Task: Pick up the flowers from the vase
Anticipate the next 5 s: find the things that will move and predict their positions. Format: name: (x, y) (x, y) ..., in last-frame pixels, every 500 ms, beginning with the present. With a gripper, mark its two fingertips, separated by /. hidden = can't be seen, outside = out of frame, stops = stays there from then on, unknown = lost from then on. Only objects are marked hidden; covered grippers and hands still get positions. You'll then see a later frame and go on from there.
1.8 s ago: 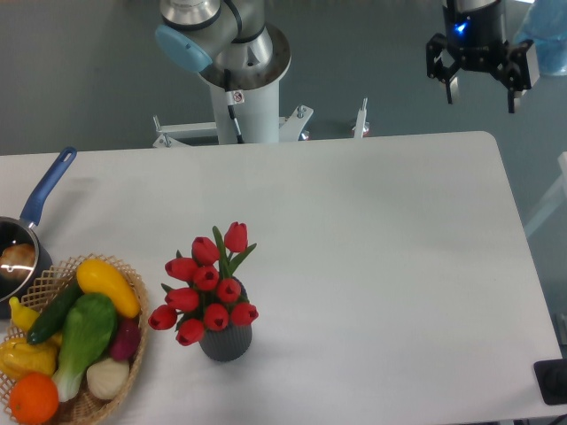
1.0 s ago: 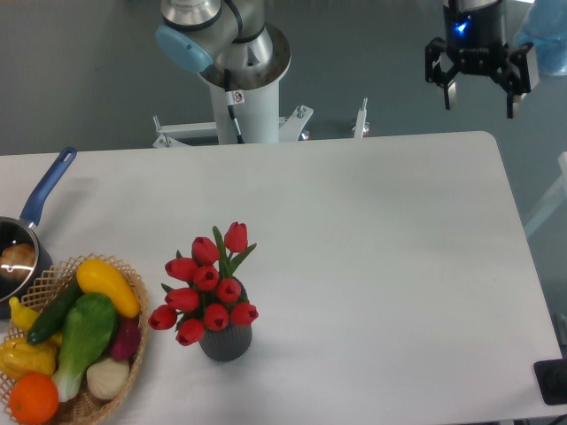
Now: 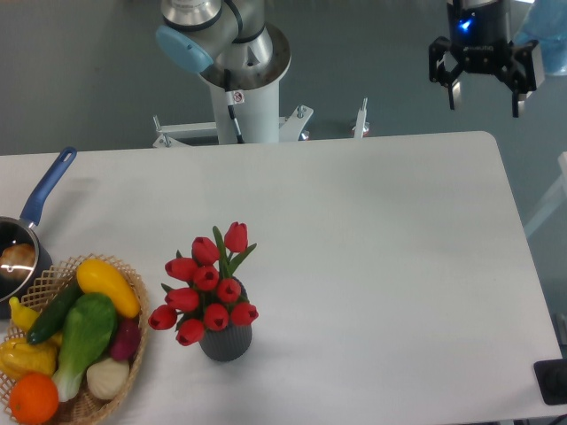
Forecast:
red tulip bouquet: (207, 288) (207, 288) (203, 280) (198, 267) (198, 261) stops
dark grey ribbed vase: (224, 321) (224, 321) (221, 314) (217, 302) (216, 296) stops
gripper: (515, 112)/(456, 106) (500, 129)/(443, 122) (438, 183)/(385, 170) (420, 197)/(368, 180) (416, 194)/(364, 178) (357, 219)/(308, 196) (296, 240)/(258, 208) (248, 255)/(213, 218) (237, 263)/(203, 223) (238, 271)/(204, 231) (232, 284)/(199, 244)

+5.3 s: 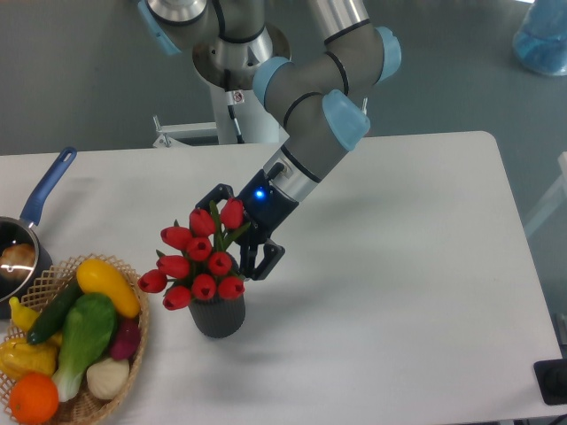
red tulip bouquet: (198, 261) (196, 262) (194, 264) (193, 265) (193, 267) (191, 257) (186, 241) (179, 217) (187, 190) (192, 164) (223, 150)
dark grey ribbed vase: (216, 296) (215, 297) (213, 297) (212, 297) (212, 297) (211, 297) (210, 297) (205, 293) stops
gripper: (227, 285)/(194, 244) (220, 288)/(188, 246) (216, 288)/(192, 256) (212, 282)/(201, 267) (212, 280)/(201, 266) (211, 275)/(200, 260) (204, 260)/(191, 244) (196, 240)/(182, 224) (203, 221)/(188, 204) (207, 193)/(190, 176) (211, 184)/(194, 167)

